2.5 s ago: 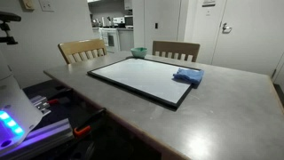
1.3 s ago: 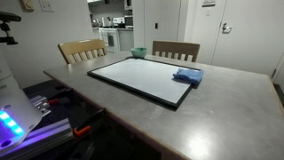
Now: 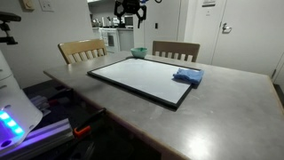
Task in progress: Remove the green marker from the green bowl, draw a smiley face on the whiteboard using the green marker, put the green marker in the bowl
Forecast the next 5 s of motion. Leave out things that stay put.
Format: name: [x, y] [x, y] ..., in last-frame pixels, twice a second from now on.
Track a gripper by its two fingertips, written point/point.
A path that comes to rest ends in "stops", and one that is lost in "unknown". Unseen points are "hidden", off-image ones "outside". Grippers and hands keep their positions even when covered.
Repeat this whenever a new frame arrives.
gripper: [138, 28]/[122, 26] [139, 33]/[124, 30] [137, 33]/[122, 31] [138, 39]/[124, 37] [142, 43]/[130, 43] [145, 44]/[134, 44] [146, 43]/[136, 43] [144, 44]/[134, 44] [144, 44]/[134, 44] [144, 43]/[134, 44] [143, 46]/[133, 46]

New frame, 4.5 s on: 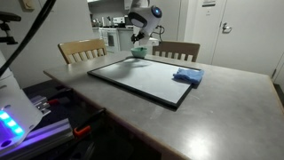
gripper: [144, 43]/[134, 44] [143, 46]/[133, 46] [142, 48]/[132, 48] [142, 49]/[133, 49] [142, 48]/[133, 48] [142, 48]/[133, 48] [142, 50]/[133, 50] [143, 50]/[135, 50] [144, 49]/[137, 50] stops

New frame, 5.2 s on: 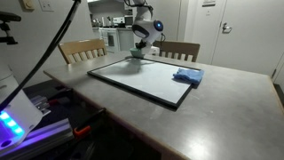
green marker: hidden hidden hidden [138, 51] [136, 48] [139, 43] [144, 40] [148, 39] [141, 37] [135, 37] [141, 44]
gripper: [141, 50]/[138, 50] [141, 51]/[138, 51] [140, 52]/[138, 52] [141, 51]/[139, 51] [140, 48]/[138, 49] [140, 41]/[138, 41] [148, 37]/[146, 38] [150, 36]/[148, 36] [142, 33]/[139, 33] [137, 35]/[134, 35] [143, 44]/[140, 43]

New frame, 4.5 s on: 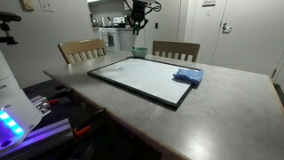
green marker: [135, 37] [142, 45] [145, 49] [147, 50] [146, 52] [146, 52] [145, 53] [144, 53] [143, 54] [143, 53] [147, 52]
gripper: [137, 36]/[134, 35] [143, 44]/[140, 44] [147, 48]/[144, 48] [149, 49]/[146, 48] [148, 50]/[145, 50] [148, 51]/[145, 51] [147, 51]/[145, 51] [146, 52]/[144, 51] [145, 52]/[142, 52] [145, 52]/[142, 52] [148, 49]/[145, 49]

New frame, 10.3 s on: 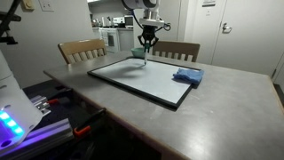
green marker: [146, 54] [146, 53] [146, 53] [144, 52] [139, 50] [136, 49] [138, 51] [139, 52] stops
gripper: [148, 53]/[146, 52] [148, 53]/[145, 53] [148, 53]/[145, 52] [147, 49]/[144, 49] [139, 47]/[137, 47] [138, 48]/[135, 48] [140, 50]/[137, 50] [141, 51]/[138, 51] stops

